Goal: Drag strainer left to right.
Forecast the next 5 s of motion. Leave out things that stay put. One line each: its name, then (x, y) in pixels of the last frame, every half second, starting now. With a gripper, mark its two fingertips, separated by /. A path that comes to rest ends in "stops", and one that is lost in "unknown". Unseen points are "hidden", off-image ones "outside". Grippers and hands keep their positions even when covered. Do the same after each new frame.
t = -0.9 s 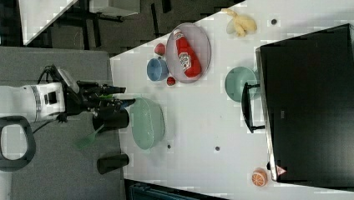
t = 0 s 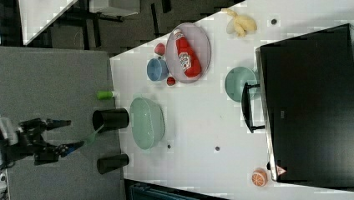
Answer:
green oval strainer: (147, 123) (147, 123) (147, 123) (147, 123) (147, 123) (148, 121) (151, 119) (162, 117) (177, 116) (192, 115) (204, 115)
black robot gripper: (71, 123)/(84, 143) (90, 122)/(99, 142) (110, 121)/(116, 140) (128, 119)/(132, 137) (142, 115)/(144, 134) (150, 113)/(151, 132) (152, 110)/(154, 130) (164, 108)/(165, 128) (178, 106)/(180, 127) (197, 105)/(198, 126) (211, 105)/(213, 127)

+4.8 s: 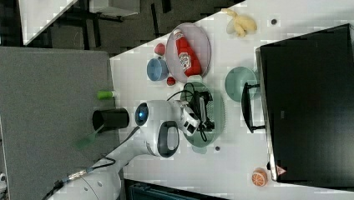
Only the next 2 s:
green oval strainer: (202, 115) (206, 115) (210, 116) stops
black robot gripper: (209, 104)/(210, 126) (215, 106)/(217, 128) (215, 108)/(219, 129) (156, 104)/(169, 122) (118, 128)/(136, 146)

